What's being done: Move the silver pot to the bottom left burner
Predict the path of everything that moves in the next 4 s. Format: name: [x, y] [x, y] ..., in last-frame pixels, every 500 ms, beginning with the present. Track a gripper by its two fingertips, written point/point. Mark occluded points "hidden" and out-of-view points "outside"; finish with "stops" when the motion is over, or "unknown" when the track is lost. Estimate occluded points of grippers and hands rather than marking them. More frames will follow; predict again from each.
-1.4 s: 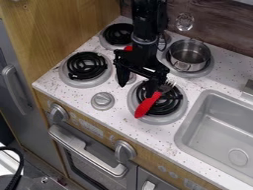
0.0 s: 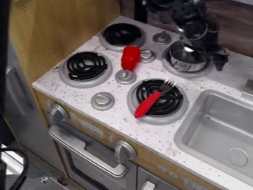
silver pot: [189, 56] [189, 56] [189, 56] [188, 60] [174, 59] [139, 54] [104, 48] [89, 55] [80, 62]
red toy pepper: [130, 58] [130, 58] [130, 58] [130, 58] [128, 57] [122, 55] [116, 53] [113, 51] [112, 49]
black robot gripper: [193, 60]/[219, 71] [192, 59]/[216, 70] [192, 62]/[215, 73] [198, 71]/[210, 78] [188, 71]/[193, 74] [153, 64]/[157, 66] [117, 57]/[121, 59] [104, 64]/[108, 66] [93, 67]/[101, 71]

